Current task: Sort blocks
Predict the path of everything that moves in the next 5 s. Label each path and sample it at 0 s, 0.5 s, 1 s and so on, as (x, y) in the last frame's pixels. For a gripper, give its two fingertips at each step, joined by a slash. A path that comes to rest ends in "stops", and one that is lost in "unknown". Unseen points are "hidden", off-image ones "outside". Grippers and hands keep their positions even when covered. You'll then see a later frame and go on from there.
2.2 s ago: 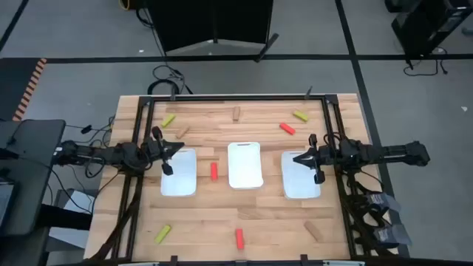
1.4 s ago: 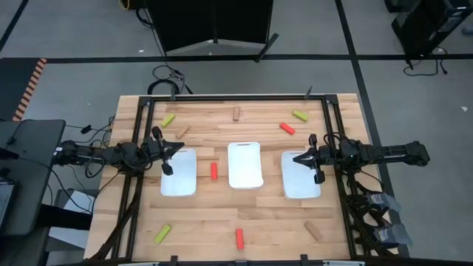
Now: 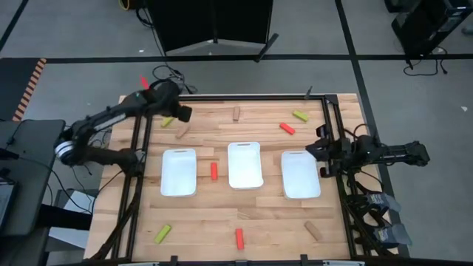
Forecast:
robot's left gripper: (176, 108)/(179, 109) (166, 105)/(174, 108) (174, 108)/(181, 111) (168, 112)/(176, 117) (164, 113)/(173, 119) (165, 115)/(174, 120) (165, 116)/(174, 121) (167, 118)/(174, 124) (169, 120)/(172, 123) (181, 107)/(185, 110) (205, 130)/(207, 135)
robot's right gripper: (306, 148)/(306, 146) (308, 138)/(308, 136) (299, 129)/(300, 128) (288, 135)/(288, 134) stops

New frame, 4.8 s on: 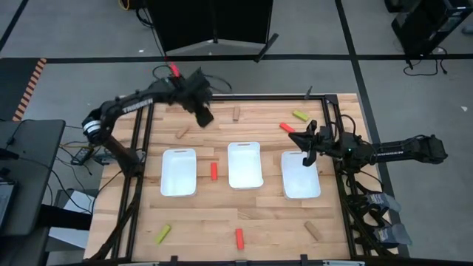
red block: (287, 129) (287, 129) (287, 129) (287, 129) (287, 129) (287, 129) (287, 129) (287, 129) (283, 126) (273, 133) (262, 150)
robot's left gripper: (206, 112)/(208, 116) (194, 157)/(197, 162) (179, 163)/(184, 170) (199, 151)/(209, 164) (199, 149)/(209, 162) (207, 153)/(215, 166) (205, 156)/(212, 171) (204, 156)/(211, 170) (203, 155)/(211, 169) (203, 151)/(212, 164) (208, 146)/(217, 158)
robot's right gripper: (289, 134)/(289, 133) (288, 135)/(289, 134) (283, 138)/(283, 136) (278, 135)/(280, 129) (287, 128)/(292, 120) (285, 131)/(291, 123) (284, 132)/(289, 124) (284, 133)/(288, 126) (282, 128)/(284, 125) (268, 134)/(268, 129) (262, 155)/(262, 150)

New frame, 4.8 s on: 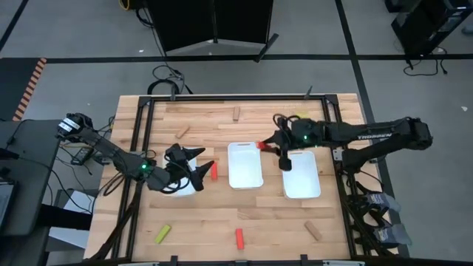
red block: (265, 147) (258, 154) (252, 160) (244, 168) (238, 175) stops
plain wooden block: (183, 132) hidden hidden hidden hidden hidden (183, 132) (183, 132) (183, 131) (192, 130) (237, 131)
robot's left gripper: (206, 149)/(215, 161) (215, 141)/(224, 153) (219, 129)/(228, 137) (219, 120)/(229, 128) (216, 123)/(226, 130) (203, 120)/(214, 126) (178, 120)/(189, 125) (178, 124)/(188, 131) (180, 130)/(187, 135) (189, 125)/(192, 127) (239, 114)/(241, 117)
robot's right gripper: (261, 150)/(261, 144) (263, 162)/(263, 156) (255, 165)/(255, 159) (242, 167)/(242, 160) (250, 158)/(252, 145) (275, 150)/(278, 139) (280, 150)/(282, 139) (280, 152)/(282, 141) (280, 152)/(282, 141) (280, 152)/(282, 140) (290, 151)/(290, 137)

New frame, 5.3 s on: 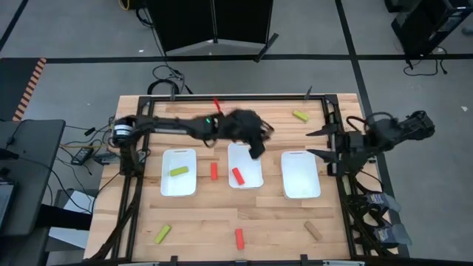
plain wooden block: (263, 131) (288, 153) (295, 163) stops
green block: (300, 115) (300, 115) (300, 115) (300, 115) (300, 115) hidden hidden hidden hidden hidden (256, 125)
robot's left gripper: (268, 132)/(270, 137) (292, 153)/(293, 157) (297, 163)/(300, 172) (293, 159)/(295, 172) (247, 132)/(251, 144) (221, 128)/(224, 142) (219, 128)/(222, 142) (217, 134)/(219, 148) (216, 134)/(218, 147) (217, 134)/(218, 148) (207, 128)/(208, 142)
robot's right gripper: (307, 150)/(307, 135) (312, 152)/(311, 137) (311, 153)/(310, 138) (310, 148)/(310, 134) (299, 113)/(307, 105) (293, 112)/(300, 105) (296, 114)/(302, 107) (299, 120)/(305, 113) (300, 118)/(302, 114) (293, 112)/(296, 108) (253, 133)/(253, 129)

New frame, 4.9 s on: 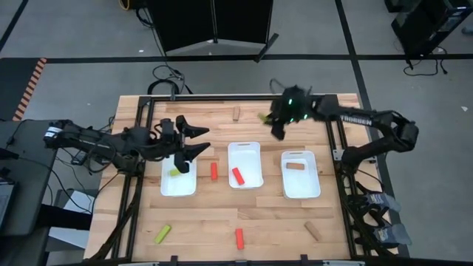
green block: (265, 119) (221, 149) (190, 160) (192, 166) stops
robot's left gripper: (209, 130)/(210, 143) (202, 125)/(202, 139) (199, 124)/(200, 138) (200, 124)/(200, 138) (206, 127)/(212, 138) (218, 149)/(225, 156) (211, 159)/(219, 164) (212, 161)/(221, 165) (228, 113)/(237, 116) (232, 107)/(241, 110) (229, 106)/(241, 109)
robot's right gripper: (263, 124)/(264, 120) (219, 153)/(219, 148) (189, 165)/(189, 160) (182, 172)/(181, 162) (219, 148)/(220, 140) (273, 130)/(279, 119) (287, 131)/(294, 119) stops

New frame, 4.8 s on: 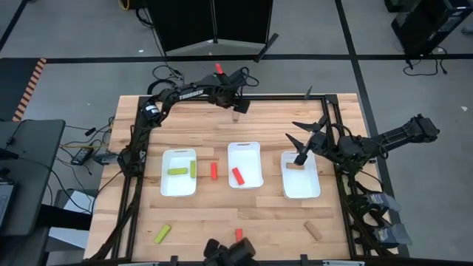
plain wooden block: (236, 114) (236, 114) (236, 114) (235, 113) (234, 113) hidden hidden (295, 166) (295, 180) stops
robot's left gripper: (229, 106)/(238, 109) (229, 110)/(243, 112) (226, 115)/(239, 118) (230, 115)/(239, 116) (234, 116)/(237, 117) (248, 109)/(251, 111) (293, 133)/(296, 137) (294, 161)/(297, 166) (301, 163)/(304, 173) (288, 146)/(292, 157) (246, 143)/(251, 154)
robot's right gripper: (285, 134)/(292, 122) (286, 133)/(292, 122) (286, 133)/(292, 123) (286, 133)/(292, 123) (286, 133)/(292, 123) (288, 135)/(294, 124) (303, 153)/(306, 138) (309, 158)/(310, 142) (309, 157)/(311, 142) (297, 169)/(299, 154) (276, 164)/(279, 151)

